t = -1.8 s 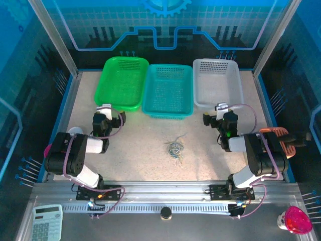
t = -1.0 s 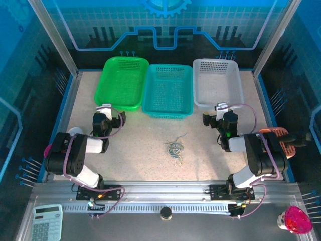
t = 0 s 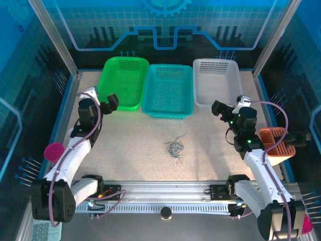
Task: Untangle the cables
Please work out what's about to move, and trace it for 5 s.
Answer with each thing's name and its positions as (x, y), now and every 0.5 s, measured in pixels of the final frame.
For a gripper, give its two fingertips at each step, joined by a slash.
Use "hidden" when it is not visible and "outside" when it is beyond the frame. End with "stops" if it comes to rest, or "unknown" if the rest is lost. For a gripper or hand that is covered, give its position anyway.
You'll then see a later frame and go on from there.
tangled cable bundle: (176, 151) (176, 151) (168, 148) (156, 143) (156, 143) (156, 143) (158, 145) (160, 148) stops
blue cable: (176, 146) (176, 146) (167, 143) (154, 139) (154, 139) (155, 140) (157, 142) (160, 144) stops
yellow cable: (176, 152) (176, 152) (168, 148) (157, 144) (157, 144) (157, 144) (159, 146) (161, 148) stops
robot's left gripper: (95, 100)/(113, 95) (125, 123)/(139, 119) (133, 130)/(148, 127) (130, 126)/(145, 123) (139, 136)/(151, 136) (148, 131)/(158, 132) (163, 142)/(174, 145) (149, 127)/(165, 128) (143, 128)/(159, 129) stops
robot's right gripper: (217, 102)/(232, 107) (185, 136)/(197, 137) (162, 148)/(173, 149) (161, 138)/(173, 137) (170, 138)/(178, 137) (172, 141)/(180, 141) (178, 135)/(185, 135) (173, 132)/(183, 132) (167, 128)/(177, 128) (169, 126)/(172, 126) (169, 119)/(169, 119)

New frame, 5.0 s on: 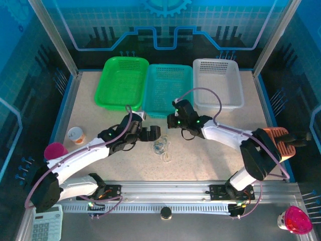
tangled cable bundle: (161, 147) (163, 129) (165, 138) (165, 133) (162, 135) (160, 137) (165, 139) (170, 140) stops
blue cable: (161, 142) (160, 125) (165, 130) (164, 124) (165, 117) (167, 111) (180, 101) (193, 87) (185, 67) (200, 73) (204, 74)
yellow cable: (162, 146) (165, 128) (168, 136) (168, 131) (166, 133) (164, 135) (172, 136) (178, 138) stops
robot's left gripper: (142, 130)/(158, 130) (146, 128)/(162, 131) (150, 123)/(165, 127) (157, 123)/(169, 126) (157, 130)/(166, 132) (155, 136)/(163, 138) (155, 138)/(162, 139) (153, 138)/(163, 140) (149, 133)/(163, 135) (141, 128)/(157, 129) (136, 127)/(152, 126)
robot's right gripper: (169, 119)/(169, 119) (166, 108)/(166, 108) (165, 104)/(165, 104) (161, 103)/(162, 103) (162, 93)/(162, 93) (176, 74)/(176, 74) (192, 52)/(192, 52) (194, 46)/(194, 46) (206, 33)/(206, 33) (204, 33)/(204, 33) (199, 30)/(199, 30)

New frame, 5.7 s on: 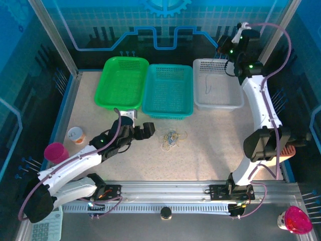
blue cable: (209, 75) (210, 85) (211, 95) stops
robot's right gripper: (221, 39)/(221, 39) (211, 59)/(220, 63) (194, 70)/(203, 71) (176, 129)/(185, 128) (179, 131)/(188, 130) (193, 131)/(202, 133) (204, 119)/(212, 121) (206, 110)/(214, 113) (189, 133)/(195, 134) (185, 132)/(191, 132) (184, 130)/(188, 130)

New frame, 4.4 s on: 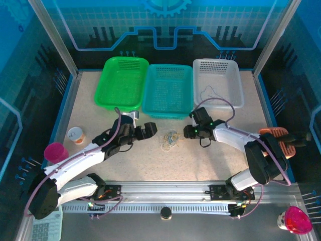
yellow cable: (178, 137) (178, 137) (178, 137) (178, 137) (178, 136) (178, 135) (174, 132) (172, 128) stops
robot's left gripper: (141, 130)/(155, 127) (141, 130)/(155, 127) (141, 130)/(155, 127) (141, 130)/(155, 127) (141, 130)/(155, 126) (142, 130)/(156, 126) (140, 128)/(154, 124) (144, 123)/(154, 118) (158, 120)/(162, 115) (162, 116)/(164, 112) (161, 117)/(164, 113)
robot's right gripper: (186, 133)/(192, 133) (184, 131)/(188, 130) (184, 129)/(189, 128) (186, 126)/(192, 126) (178, 129)/(185, 128) (179, 129)/(179, 129) (173, 120)/(173, 120) (170, 114)/(170, 114) (169, 117)/(169, 117) stops

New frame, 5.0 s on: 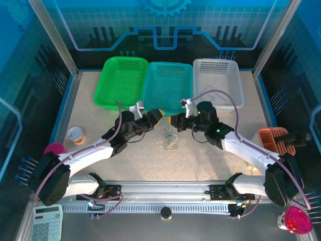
tangled cable bundle: (169, 139) (169, 139) (169, 139) (169, 136) (167, 130) (169, 134) (169, 134) (169, 134) (168, 134) stops
yellow cable: (170, 128) (169, 128) (169, 129) (170, 124) (172, 111) (164, 97) (146, 93) (132, 91) (132, 97) stops
robot's left gripper: (161, 117)/(164, 113) (164, 117)/(166, 114) (166, 116)/(166, 115) (169, 110)/(169, 110) (173, 96)/(173, 96) (164, 78)/(164, 78) (132, 58)/(133, 58) (127, 69)/(129, 69) (120, 73)/(133, 66) (135, 107)/(147, 101) (137, 119)/(149, 113)
robot's right gripper: (169, 118)/(169, 118) (169, 118)/(169, 118) (169, 119)/(169, 119) (168, 125)/(173, 123) (169, 129)/(173, 129) (171, 133)/(177, 132) (174, 127)/(181, 125) (176, 132)/(184, 131) (173, 132)/(181, 131) (162, 137)/(170, 135) (174, 129)/(181, 129)

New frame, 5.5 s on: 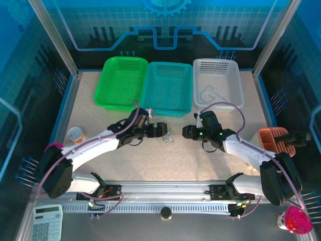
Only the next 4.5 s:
tangled cable bundle: (167, 137) (166, 137) (165, 138) (162, 141) (162, 144) stops
robot's left gripper: (151, 130)/(165, 129) (161, 128)/(171, 129) (167, 129)/(167, 130) (165, 127)/(165, 127) (160, 127)/(166, 129) (156, 131)/(169, 136) (153, 133)/(165, 137) (152, 130)/(160, 131) (155, 129)/(161, 129) (155, 130)/(160, 130)

